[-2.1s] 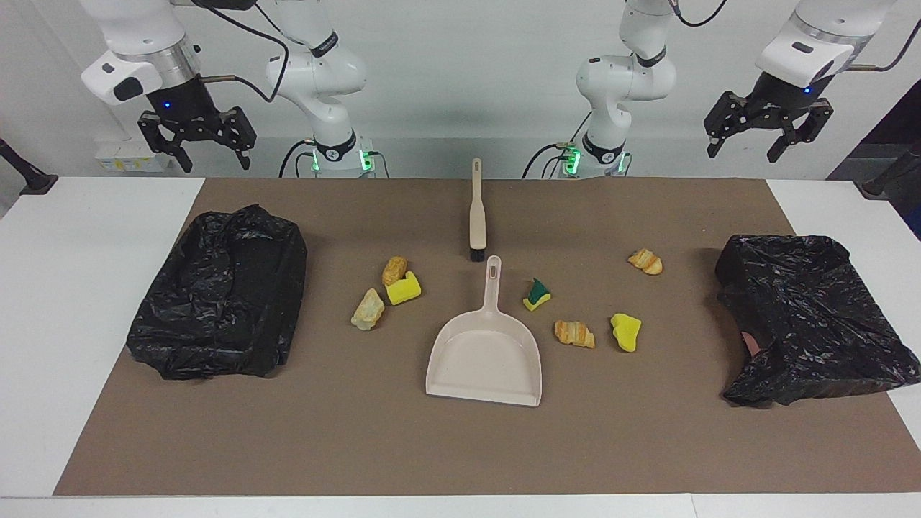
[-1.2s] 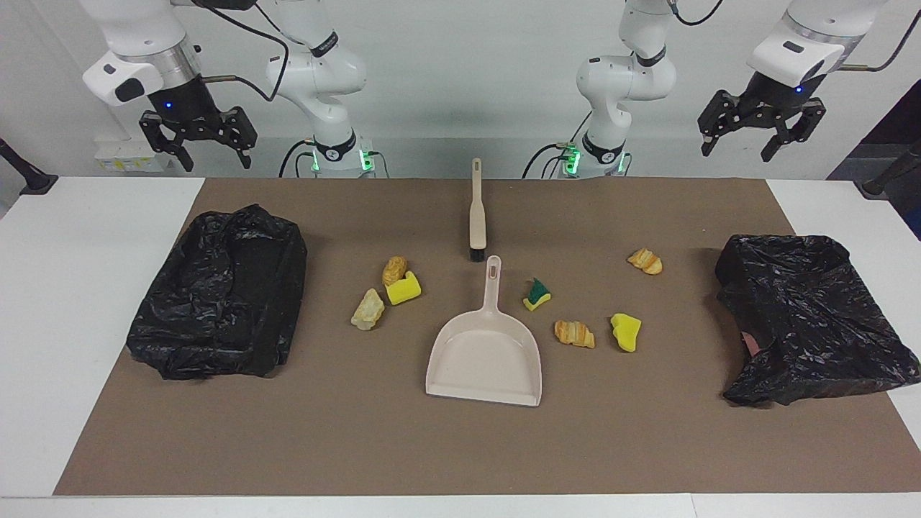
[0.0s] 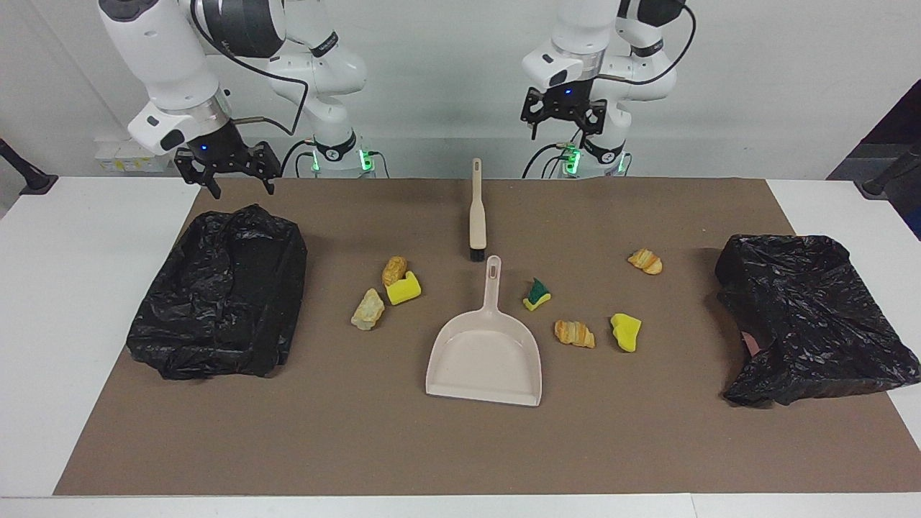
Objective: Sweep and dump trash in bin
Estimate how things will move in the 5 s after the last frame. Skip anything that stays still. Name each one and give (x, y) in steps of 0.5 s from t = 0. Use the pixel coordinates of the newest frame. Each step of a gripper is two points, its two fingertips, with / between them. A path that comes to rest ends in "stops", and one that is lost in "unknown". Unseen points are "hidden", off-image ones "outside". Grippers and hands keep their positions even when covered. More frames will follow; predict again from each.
beige dustpan: (485, 350) (485, 350) (485, 350) (485, 350) (485, 350) (484, 350) (481, 347) (479, 322) (472, 288) (481, 284) (484, 283)
beige hand brush: (476, 213) (476, 213) (476, 213) (476, 213) hidden hidden hidden (579, 219) (652, 230) (662, 235) (641, 253)
small croissant: (646, 260) (646, 260) (646, 260) (646, 260) (646, 260) (646, 260) (646, 260) (646, 260) (646, 260) (644, 262) (626, 273)
robot's left gripper: (537, 138)/(581, 146) (484, 156)/(520, 163) (467, 168)/(500, 173) (465, 180)/(494, 185) (470, 183)/(486, 186) (475, 181)/(484, 182) (513, 173)/(523, 174) (574, 187)/(585, 186) (620, 193)/(630, 189) (628, 196)/(637, 191) (613, 228)/(622, 225)
robot's right gripper: (221, 195)/(270, 191) (273, 235)/(319, 234) (374, 245)/(417, 251) (442, 264)/(483, 270) (464, 281)/(503, 285) (474, 283)/(501, 285) (478, 283)/(492, 284) (428, 247)/(441, 242) (404, 256)/(411, 245) (418, 259)/(423, 248) (423, 261)/(427, 251)

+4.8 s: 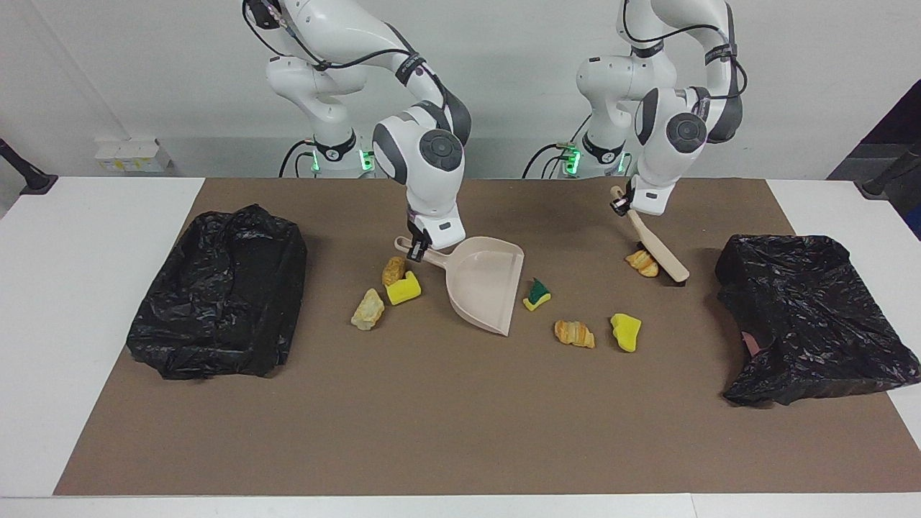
beige dustpan: (479, 282) (492, 283) (492, 285) (492, 285) (492, 285) (492, 285) (492, 285) (492, 285) (492, 285) (485, 290) (446, 289)
beige hand brush: (655, 242) (621, 270) (551, 268) (528, 257) (591, 293) (638, 331) (611, 333) (558, 297) (547, 275) (566, 254) (561, 224)
green and yellow sponge: (537, 295) (541, 295) (506, 293) (484, 300) (481, 302) (481, 302) (481, 302) (481, 302) (481, 302) (472, 307) (430, 307)
small croissant: (642, 263) (601, 289) (524, 278) (490, 274) (485, 273) (485, 273) (485, 273) (485, 274) (485, 275) (478, 279) (440, 277)
striped croissant: (574, 334) (574, 334) (560, 336) (557, 337) (557, 337) (556, 336) (552, 334) (520, 305) (507, 296) (499, 301) (460, 300)
flat yellow sponge scrap: (625, 331) (623, 332) (612, 337) (610, 338) (610, 338) (606, 336) (583, 325) (533, 288) (517, 276) (510, 282) (473, 281)
robot's left gripper: (621, 215)/(629, 210) (599, 235)/(609, 233) (545, 236)/(556, 236) (518, 208)/(529, 211) (591, 244)/(602, 247) (654, 289)/(666, 292) (638, 293)/(650, 298) (579, 258)/(588, 264) (542, 225)/(553, 228) (563, 212)/(575, 213) (543, 184)/(554, 183)
robot's right gripper: (417, 259)/(422, 249) (430, 261)/(435, 250) (430, 261)/(435, 251) (430, 262)/(435, 251) (430, 261)/(435, 251) (430, 261)/(436, 251) (431, 261)/(436, 251) (431, 261)/(436, 251) (431, 261)/(436, 251) (429, 262)/(435, 252) (383, 261)/(390, 250)

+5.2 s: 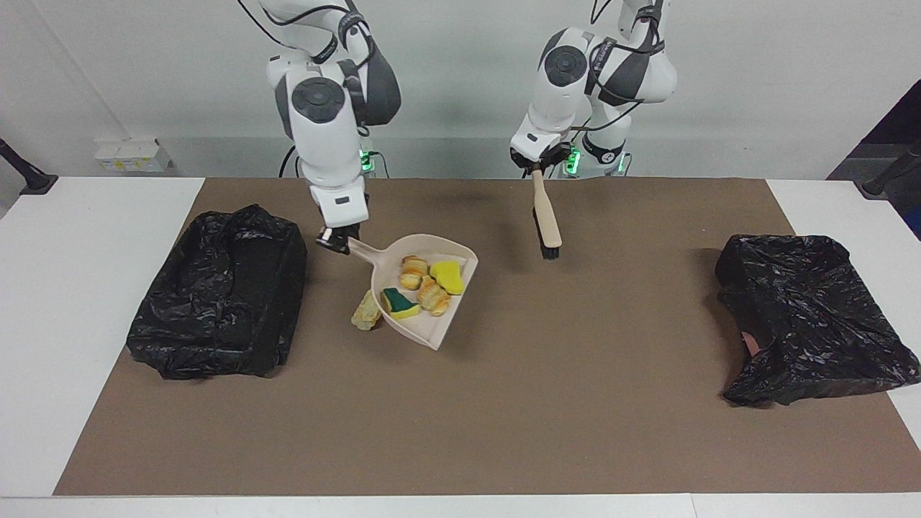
beige dustpan: (419, 285) (303, 264) (223, 254) (199, 242) (195, 239) (194, 233) (191, 219) (178, 220) (178, 215) (224, 196) (316, 216)
beige hand brush: (545, 211) (510, 199) (505, 199) stops
green and yellow sponge: (400, 304) (283, 284) (204, 272) (189, 265) (202, 265) (210, 259) (209, 246) (215, 256) (231, 259) stops
small croissant: (413, 272) (302, 252) (220, 242) (206, 236) (230, 241) (238, 238) (248, 233) (250, 240) stops
striped croissant: (433, 296) (317, 274) (238, 264) (226, 260) (248, 268) (249, 268) (242, 271) stops
flat yellow sponge scrap: (448, 276) (335, 254) (255, 245) (242, 241) (260, 249) stops
robot's left gripper: (529, 173)/(539, 172) (497, 168)/(507, 167) (492, 171)/(501, 170) (486, 167)/(498, 168) (482, 176)/(516, 181) (560, 210)/(602, 215) (643, 208)/(695, 215) (681, 177)/(736, 184) (696, 181)/(751, 187) (693, 179)/(749, 185) (703, 178)/(759, 183)
robot's right gripper: (344, 251)/(352, 241) (229, 231)/(239, 219) (135, 220)/(146, 209) (110, 214)/(117, 202) (115, 213)/(120, 200) (118, 196)/(123, 183) (117, 179)/(122, 166) (112, 185)/(115, 171) (118, 184)/(120, 170) (137, 133)/(143, 120) (252, 157)/(263, 150)

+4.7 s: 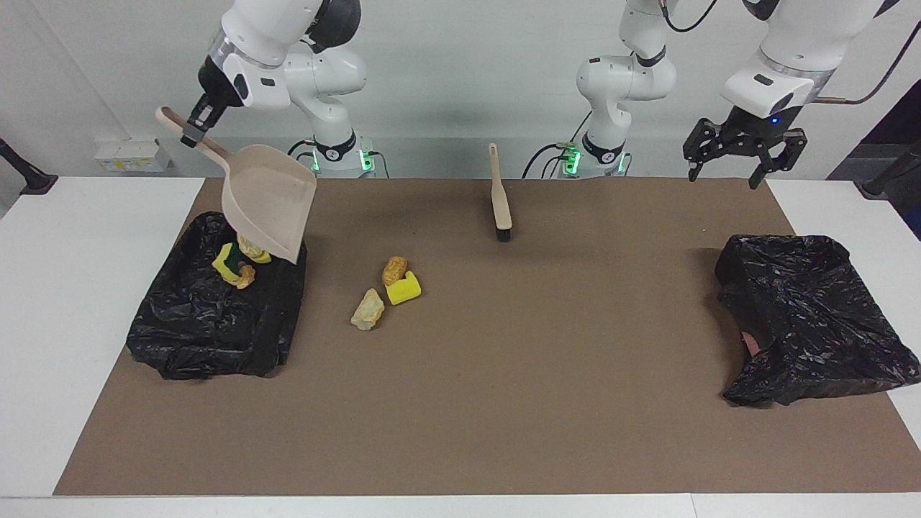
beige dustpan: (265, 194) (360, 234) (445, 275) (500, 322) (515, 345) stops
robot's left gripper: (695, 178)/(751, 184) (704, 178)/(759, 183) (712, 178)/(767, 183) (721, 178)/(777, 182) (721, 178)/(776, 182) (706, 177)/(762, 182) (698, 178)/(753, 184) (624, 220)/(674, 225) (545, 258)/(590, 260) (499, 283)/(540, 283) (491, 286)/(530, 287)
robot's right gripper: (188, 143)/(196, 133) (303, 165)/(317, 160) (429, 209)/(443, 208) (493, 255)/(507, 254) (500, 282)/(514, 282) (496, 262)/(533, 259) (487, 184)/(524, 181) (477, 159)/(510, 155) (477, 166)/(508, 162) (482, 168)/(503, 165) (488, 168)/(496, 167)

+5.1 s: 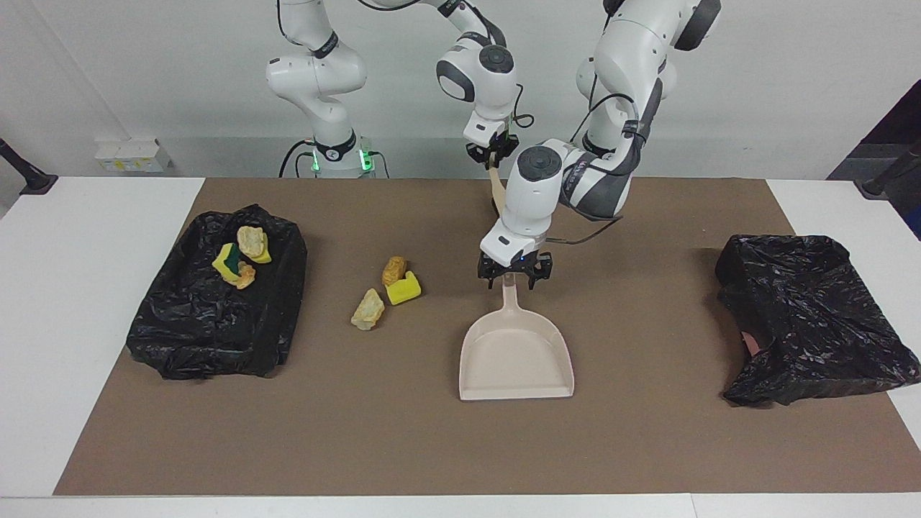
beige dustpan: (515, 348) (514, 351) (510, 336) (510, 316) (512, 314) (512, 313) (507, 307) (504, 302) (502, 298) (491, 289) (480, 279)
beige hand brush: (499, 196) (484, 194) (472, 194) (470, 207) (463, 211) (463, 211) (463, 211) (464, 211) (465, 210) (454, 210) (418, 229)
robot's left gripper: (491, 286)/(529, 287) (506, 292)/(520, 293) (530, 275)/(542, 279) (546, 261)/(557, 269) (552, 262)/(562, 270) (554, 262)/(564, 271) (560, 263)/(567, 273) (557, 265)/(563, 276) (556, 264)/(562, 274) (554, 262)/(559, 272) (530, 249)/(534, 259)
robot's right gripper: (488, 168)/(496, 166) (470, 160)/(478, 159) (456, 159)/(464, 157) (454, 178)/(462, 176) (462, 182)/(462, 182) (447, 182)/(461, 178) (431, 186)/(462, 172) (436, 189)/(462, 178) (446, 186)/(454, 183) (448, 184)/(457, 181) (404, 191)/(413, 190)

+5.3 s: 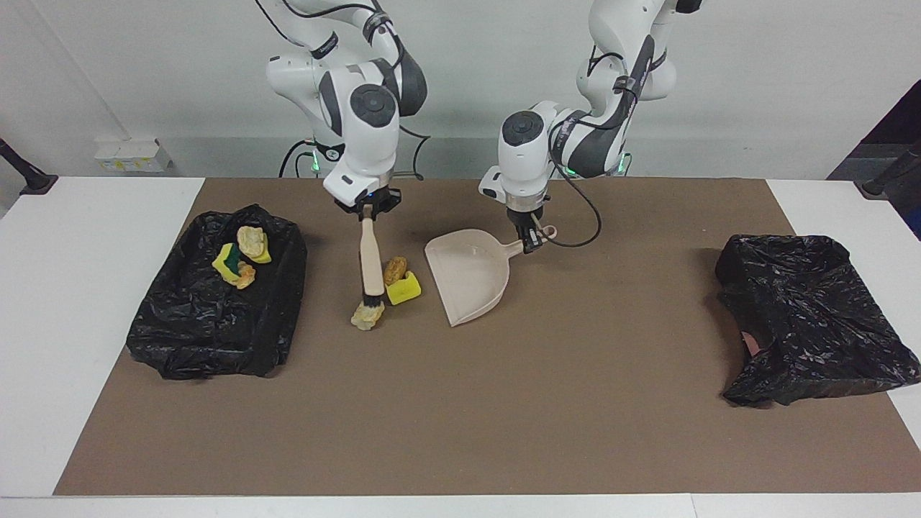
beige dustpan: (472, 272) (473, 270) (474, 267) (475, 265) (476, 263) (476, 260) (476, 258) (483, 259) (523, 263) (619, 267) (696, 268)
beige hand brush: (371, 258) (377, 272) (415, 264) (426, 253) (398, 247) (403, 238) (434, 227) (438, 225) (434, 219) (462, 210) (489, 214)
golden brown bread roll: (394, 270) (402, 259) (414, 244) (418, 245) (418, 251) (428, 251) (451, 242) (471, 238) (509, 242) (599, 246) (672, 249)
yellow sponge block: (404, 288) (423, 274) (450, 255) (473, 245) (480, 244) (484, 242) (486, 242) (494, 247) (533, 253) (627, 256) (702, 256)
pale yellow chunk: (367, 309) (393, 294) (430, 273) (459, 265) (468, 265) (472, 263) (472, 262) (477, 264) (515, 269) (614, 275) (696, 276)
robot's left gripper: (523, 243)/(528, 252) (520, 240)/(524, 249) (522, 236)/(527, 245) (525, 235)/(529, 244) (528, 236)/(532, 246) (527, 234)/(531, 244) (529, 233)/(532, 242) (537, 237)/(540, 247) (600, 247)/(603, 258) (700, 245)/(707, 256) (820, 228)/(831, 238)
robot's right gripper: (361, 219)/(372, 219) (344, 254)/(355, 254) (391, 232)/(402, 231) (444, 212)/(454, 210) (388, 206)/(399, 204) (385, 202)/(395, 200) (436, 189)/(445, 186) (429, 193)/(439, 191) (434, 176)/(444, 176) (483, 175)/(492, 176) (485, 184)/(494, 184)

